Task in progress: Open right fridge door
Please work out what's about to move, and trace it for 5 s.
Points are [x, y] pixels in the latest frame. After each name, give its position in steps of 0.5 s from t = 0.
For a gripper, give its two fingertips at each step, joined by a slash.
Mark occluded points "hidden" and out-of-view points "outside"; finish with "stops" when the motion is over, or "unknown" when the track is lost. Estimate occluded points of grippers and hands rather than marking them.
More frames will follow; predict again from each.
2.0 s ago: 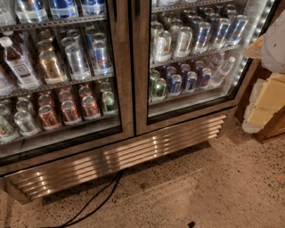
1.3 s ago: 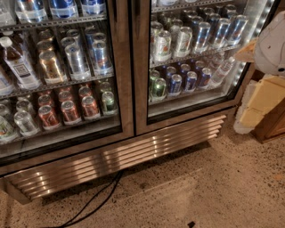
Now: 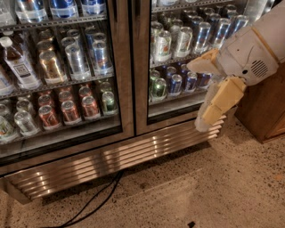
steel-framed glass fridge door: [196, 57] [196, 57] [196, 57] [196, 57] [196, 57] [196, 57] [196, 57] [197, 59] [202, 64] [180, 63] [158, 62]
robot gripper: [187, 65]/[199, 130] [170, 69]/[190, 131] [132, 77]/[174, 136] [119, 67]/[166, 130] [106, 58]/[158, 124] [107, 63]/[154, 127] [108, 65]/[152, 128] [128, 61]/[167, 128] [127, 61]/[167, 128] [128, 55]/[169, 129] [128, 48]/[171, 130]

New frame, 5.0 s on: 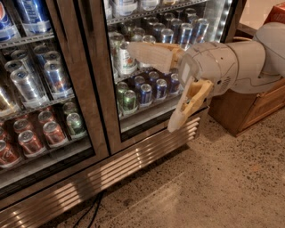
steel-framed glass fridge door: [158, 62] [191, 67] stops
robot gripper: [128, 48]/[171, 130] [130, 45]/[171, 125] [132, 35]/[168, 107] [142, 12]/[169, 67] [146, 7]/[170, 57] [145, 13]/[167, 60] [140, 33]/[160, 76] [136, 52]/[154, 92] [134, 58]/[152, 98] [136, 41]/[154, 82] [138, 35]/[153, 76]

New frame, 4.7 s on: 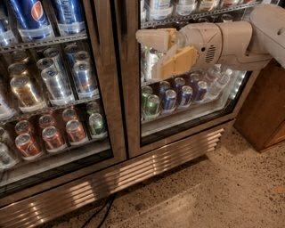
steel-framed glass fridge door: [191, 67] [191, 67] [191, 67] [191, 67] [191, 67] [199, 69] [207, 70] [207, 70] [207, 70] [201, 70] [183, 70]
robot gripper: [137, 36]/[155, 77] [139, 34]/[153, 75] [140, 30]/[151, 66] [141, 25]/[150, 54] [142, 20]/[148, 41] [142, 31]/[146, 63] [145, 31]/[143, 59] [144, 31]/[136, 53] [144, 32]/[134, 45] [142, 33]/[135, 41] [138, 34]/[134, 41]

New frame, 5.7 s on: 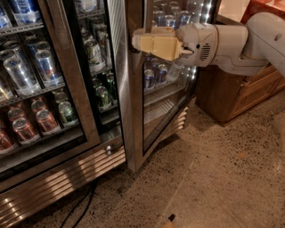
steel-framed glass fridge door: [159, 69] [112, 71] [108, 76] [118, 78] [114, 78] [112, 78] stops
robot gripper: [134, 36]/[133, 41] [132, 38]/[131, 42] [132, 38]/[132, 42] [130, 55]/[129, 58] [126, 62]/[126, 66] [124, 70]/[124, 73] [123, 78]/[122, 81] [122, 83]/[122, 87] stops

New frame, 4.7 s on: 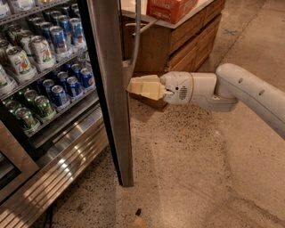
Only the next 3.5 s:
steel-framed glass fridge door: [110, 78] [110, 78] [111, 76] [123, 71] [157, 62] [181, 55] [185, 50] [187, 47]
robot gripper: [123, 82]/[122, 85] [123, 82]/[122, 85] [124, 82]/[124, 85] [126, 82]/[125, 85] [126, 82]/[125, 85] [126, 81]/[125, 86] [126, 80]/[125, 89] [126, 79]/[125, 91]

